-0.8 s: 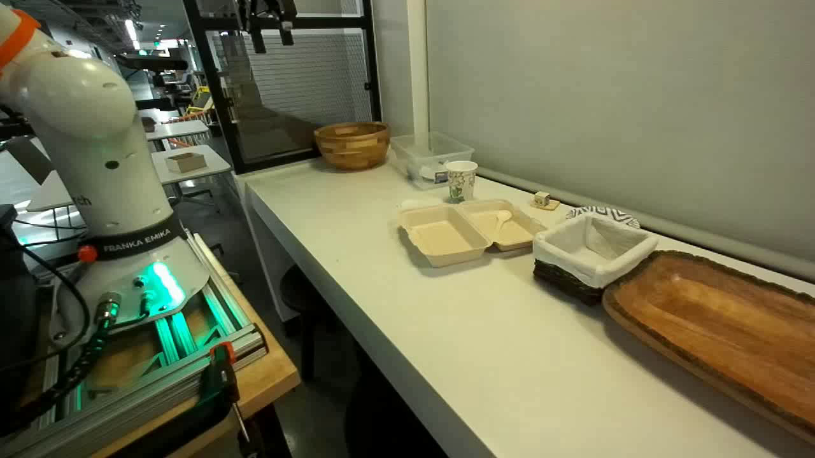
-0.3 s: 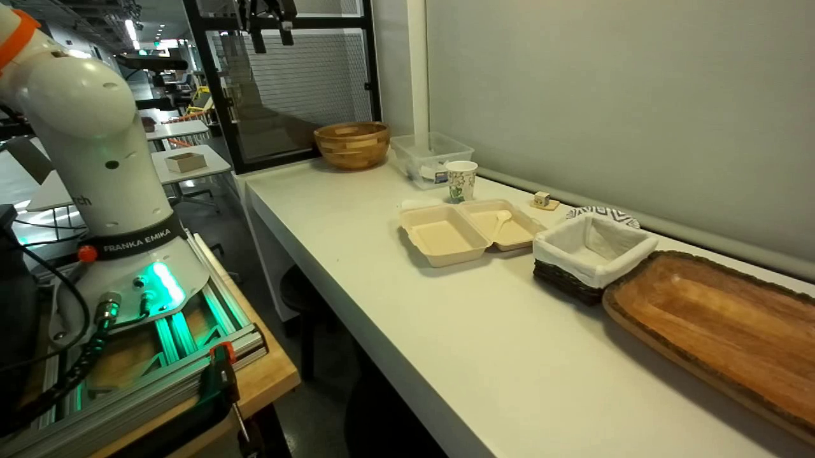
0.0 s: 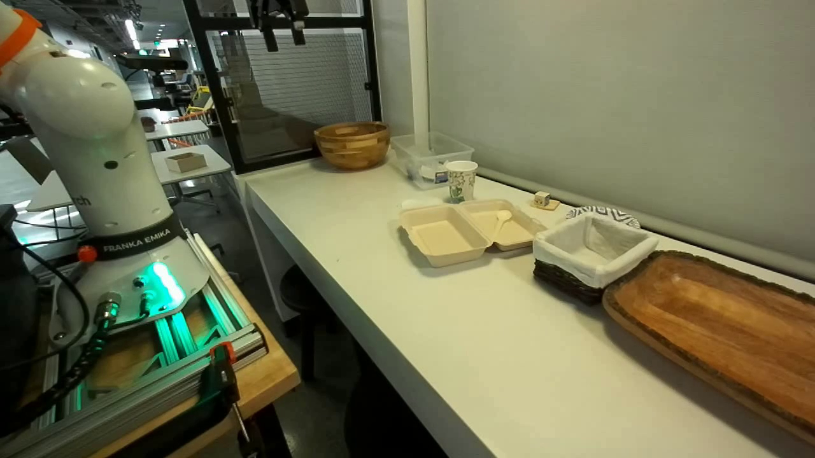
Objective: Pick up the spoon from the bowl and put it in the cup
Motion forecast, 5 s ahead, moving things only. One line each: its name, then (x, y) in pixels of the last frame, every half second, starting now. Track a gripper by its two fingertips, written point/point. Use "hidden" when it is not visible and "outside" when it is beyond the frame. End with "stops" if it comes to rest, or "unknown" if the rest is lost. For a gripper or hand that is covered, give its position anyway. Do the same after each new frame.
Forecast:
cream plastic spoon: (499, 224) (499, 224) (499, 224) (499, 224) (499, 224) (499, 224) (499, 224) (499, 224) (499, 209) (498, 190) (486, 171)
gripper: (304, 45)/(279, 52) (379, 69)/(349, 68) (437, 109)/(403, 108) (440, 106)/(405, 106) (468, 142)/(430, 142) (507, 179)/(466, 179) (515, 206)/(481, 205) (508, 221)/(492, 220) (507, 223)/(494, 222) (503, 192)/(498, 191) (488, 137)/(483, 137)

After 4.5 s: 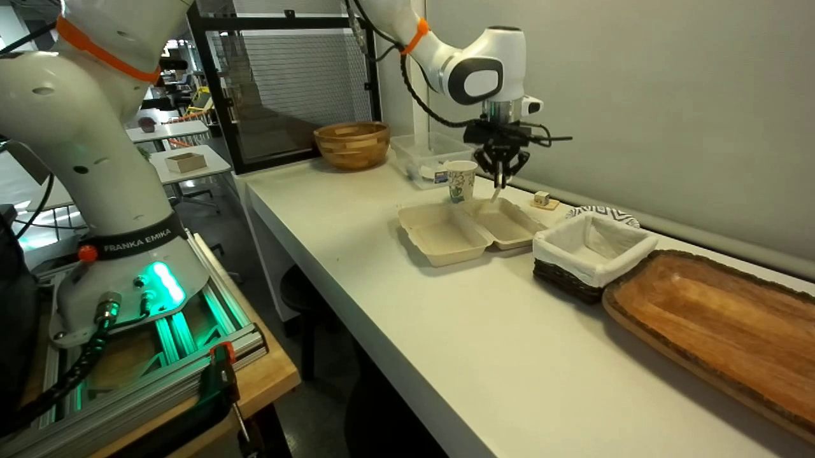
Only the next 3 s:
cream plastic spoon: (498, 188) (485, 170) (473, 152) (464, 145) (461, 162) (461, 172) (462, 173)
gripper: (503, 186)/(498, 186) (486, 137)/(481, 136) (469, 135)/(464, 135) (470, 140)/(465, 140) (468, 153)/(464, 152) (470, 165)/(457, 163) (471, 129)/(441, 126)

